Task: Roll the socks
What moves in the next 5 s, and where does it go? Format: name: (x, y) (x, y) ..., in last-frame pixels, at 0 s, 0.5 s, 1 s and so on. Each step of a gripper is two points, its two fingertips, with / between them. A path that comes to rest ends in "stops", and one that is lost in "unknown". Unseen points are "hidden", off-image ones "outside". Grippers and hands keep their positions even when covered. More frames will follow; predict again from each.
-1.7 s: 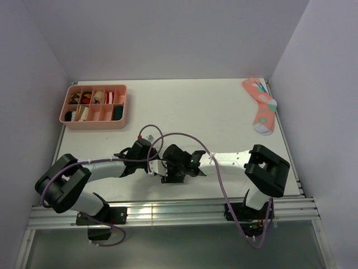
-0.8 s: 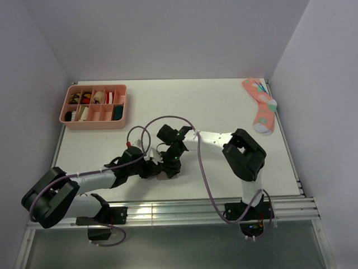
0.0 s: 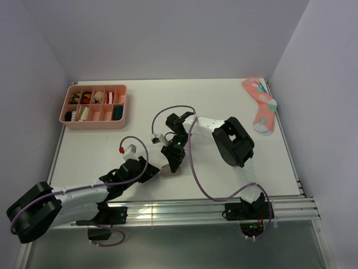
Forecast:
robot's left gripper: (156, 170)/(158, 169) (154, 168)/(159, 167) (159, 174)/(165, 173) (161, 177)/(168, 173) (161, 176)/(169, 170) (164, 174)/(171, 168) (167, 175)/(172, 168) (168, 176)/(172, 169) (167, 177)/(171, 169) (165, 176)/(168, 168) (163, 176)/(166, 168)

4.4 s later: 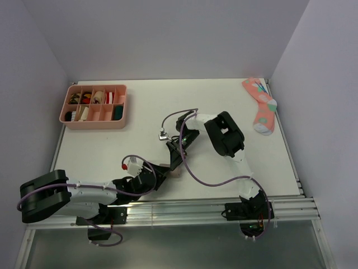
taupe rolled sock: (169, 171) (168, 174) (166, 180) (164, 175) (161, 169) (159, 163) (160, 162) (162, 160) (162, 155) stops
robot's left gripper: (165, 176)/(169, 168) (163, 176)/(166, 168) (162, 175)/(165, 168) (163, 173)/(163, 172) (159, 171)/(159, 170) (153, 151)/(153, 150) (155, 145)/(155, 145) (159, 145)/(159, 145) (159, 139)/(160, 139) stops
robot's right gripper: (171, 170)/(172, 171) (170, 173)/(170, 173) (168, 179)/(169, 179) (168, 180)/(169, 180) (166, 169)/(170, 168) (168, 154)/(172, 153) (168, 141)/(171, 142) (166, 148)/(168, 148) (164, 155)/(164, 154) stops

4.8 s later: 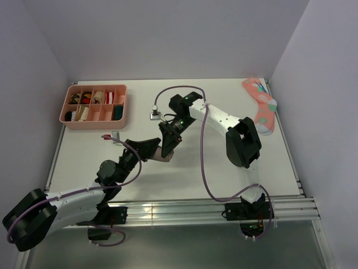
taupe rolled sock: (161, 154) (161, 154) (160, 154) (160, 154) (160, 147) (159, 143) (158, 142) (157, 141) (158, 141) (155, 137) (140, 112)
robot's left gripper: (159, 138)/(159, 138) (158, 139)/(158, 139) (156, 139)/(157, 139) (152, 139)/(155, 139) (150, 141)/(154, 139) (154, 142)/(157, 140) (155, 142)/(159, 139) (156, 141)/(159, 139) (157, 140)/(158, 139) (155, 139)/(157, 138) (141, 113)/(144, 112)
robot's right gripper: (162, 156)/(162, 156) (163, 155)/(163, 155) (163, 154)/(163, 154) (163, 154)/(164, 154) (164, 149)/(164, 149) (162, 143)/(163, 143) (161, 141)/(162, 141) (161, 141)/(162, 141) (162, 142)/(163, 142) (162, 140)/(165, 139) (177, 125)/(182, 121)

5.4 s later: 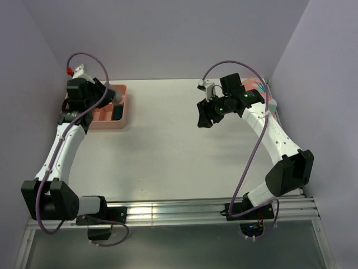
taupe rolled sock: (112, 94) (106, 99) (105, 103) (105, 106) (105, 111) (106, 112) stops
robot's left gripper: (110, 94)/(113, 93) (107, 92)/(110, 91) (101, 105)/(103, 104) (104, 108)/(106, 106) (105, 112)/(108, 111) (106, 113)/(109, 112) (107, 116)/(111, 116) (105, 116)/(111, 116) (105, 115)/(112, 114) (104, 113)/(113, 113) (100, 105)/(111, 104)
robot's right gripper: (198, 125)/(205, 119) (209, 126)/(217, 118) (209, 130)/(217, 122) (208, 131)/(215, 123) stops

